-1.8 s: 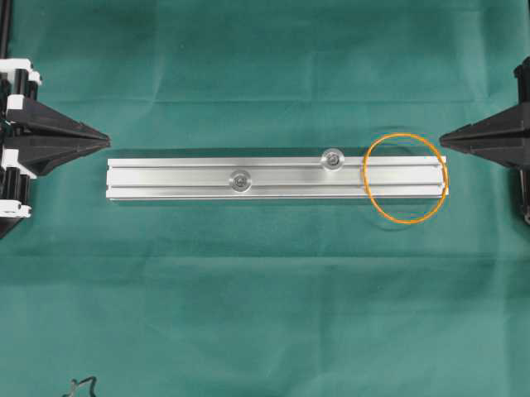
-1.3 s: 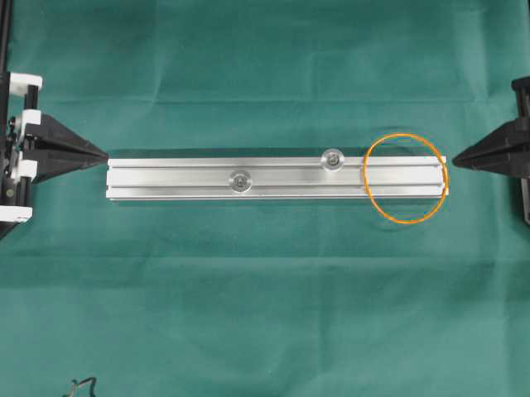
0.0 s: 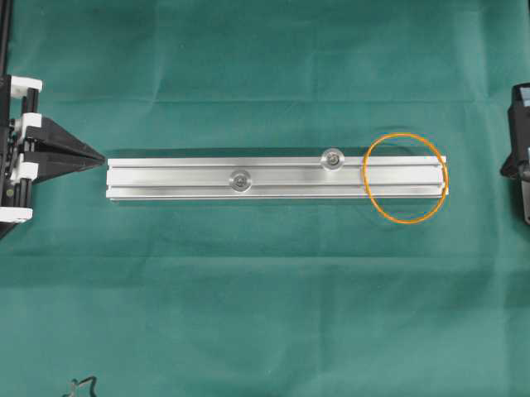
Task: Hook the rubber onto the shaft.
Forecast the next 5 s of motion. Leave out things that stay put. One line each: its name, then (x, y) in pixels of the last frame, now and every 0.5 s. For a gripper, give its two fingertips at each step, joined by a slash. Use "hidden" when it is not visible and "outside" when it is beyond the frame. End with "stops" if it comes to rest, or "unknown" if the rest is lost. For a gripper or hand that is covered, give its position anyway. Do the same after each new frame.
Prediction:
robot's right gripper: (505, 176)/(505, 174) (513, 170)/(513, 168) (514, 169)/(514, 165) (512, 196)/(515, 136) (512, 196)/(515, 136) (486, 195)/(489, 135) (431, 197)/(435, 136) (425, 197)/(428, 137) (425, 197)/(428, 137) (417, 202)/(421, 143) (409, 231)/(409, 175)

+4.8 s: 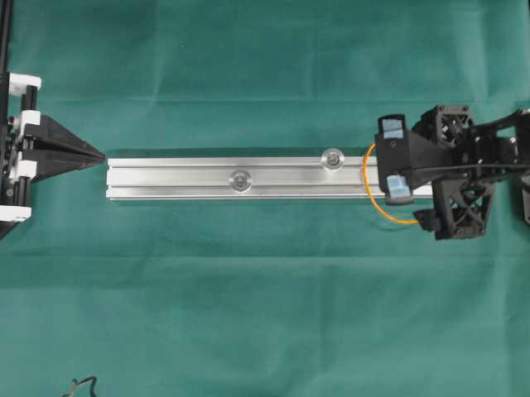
orange rubber band: (405, 178) (405, 178) (405, 178) (405, 178) (405, 178) (401, 175) (401, 175) (396, 179) (396, 167) (401, 162) (384, 160)
robot's right gripper: (411, 221)/(412, 164) (412, 240)/(411, 185) (406, 247)/(404, 194) (406, 250)/(404, 198) (406, 243)/(405, 206) (405, 226)/(405, 222) (405, 226)/(405, 222) (404, 221)/(404, 218) (411, 206)/(410, 202) (418, 196)/(418, 192) (418, 194)/(417, 190)

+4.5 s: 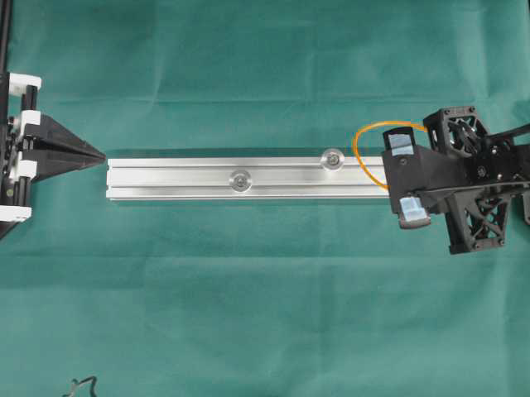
orange rubber band: (402, 162) (384, 160) (367, 159) (350, 159) (342, 160) (340, 162) (336, 167) (335, 170) (334, 174) (333, 179) (335, 186)
robot's right gripper: (418, 197)/(418, 192) (418, 195)/(418, 190) (383, 194)/(383, 189) (355, 194)/(355, 190) (354, 194)/(354, 190) (352, 197)/(352, 193) (348, 199)/(348, 195) (347, 199)/(347, 195) (346, 204)/(346, 200) (345, 213)/(345, 209) (347, 226)/(346, 222)

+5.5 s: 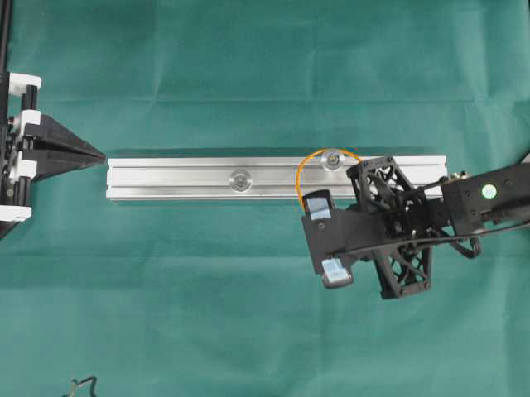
orange rubber band: (336, 194) (336, 195) (336, 196) (334, 197) (324, 194) (315, 190) (303, 184) (294, 180) (291, 177) (288, 175) (285, 173)
robot's right gripper: (349, 240)/(348, 236) (350, 246)/(350, 242) (343, 248)/(343, 244) (330, 251)/(332, 248) (326, 252)/(328, 248) (296, 239)/(299, 236) (271, 225)/(273, 222) (249, 217)/(252, 214) (237, 212)/(240, 209) (226, 203)/(229, 201) (221, 200)/(223, 197)

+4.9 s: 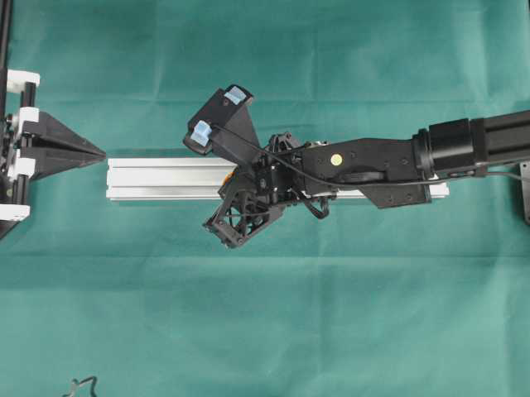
robot's right gripper: (221, 201)/(224, 199) (220, 198)/(223, 196) (220, 198)/(223, 195) (220, 199)/(223, 196) (220, 199)/(223, 197) (234, 207)/(237, 204) (253, 207)/(255, 205) (270, 206)/(273, 203) (271, 206)/(273, 203) (254, 222)/(289, 187) (255, 222)/(288, 187)

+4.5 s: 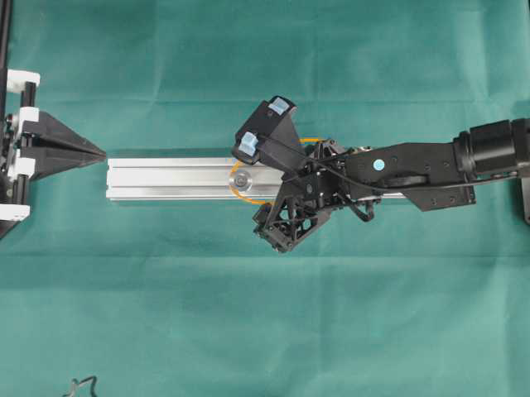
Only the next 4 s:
robot's right gripper: (254, 222)/(289, 187) (255, 222)/(288, 187) (261, 213)/(295, 175) (281, 194)/(316, 153) (283, 194)/(317, 151) (309, 200)/(324, 143) (312, 200)/(324, 142) (339, 190)/(350, 134) (369, 181)/(378, 121)

